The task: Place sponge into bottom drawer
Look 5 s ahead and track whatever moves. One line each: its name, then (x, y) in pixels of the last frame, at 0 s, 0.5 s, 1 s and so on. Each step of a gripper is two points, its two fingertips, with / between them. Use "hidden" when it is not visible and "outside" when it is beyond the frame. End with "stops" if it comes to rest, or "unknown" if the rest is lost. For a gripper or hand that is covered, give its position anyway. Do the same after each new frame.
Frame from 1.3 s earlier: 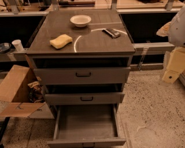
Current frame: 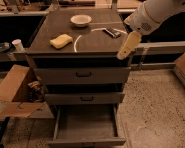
robot gripper: (120, 58)/(125, 22) (109, 57)/(114, 27) (99, 54)/(104, 27) (89, 50)/(96, 24) (80, 48)/(88, 25) (72, 48)/(80, 27) (66, 48)/(73, 31) (61, 48)/(67, 35) (57, 47)/(61, 38) (60, 45)/(63, 35) (64, 47)/(67, 37)

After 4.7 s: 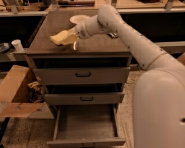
yellow sponge: (62, 38) (66, 43) (70, 48) (72, 58) (75, 68) (82, 87) (86, 97) (92, 103) (98, 110) (102, 116) (103, 122)
robot gripper: (62, 44)/(64, 34) (66, 49)/(69, 39) (70, 54)/(73, 44) (73, 65)/(75, 54) (75, 75)/(77, 64) (83, 93)/(84, 81) (88, 103)/(89, 92) (93, 109)/(94, 99) (98, 116)/(98, 107) (102, 120)/(102, 113) (103, 126)/(104, 119)

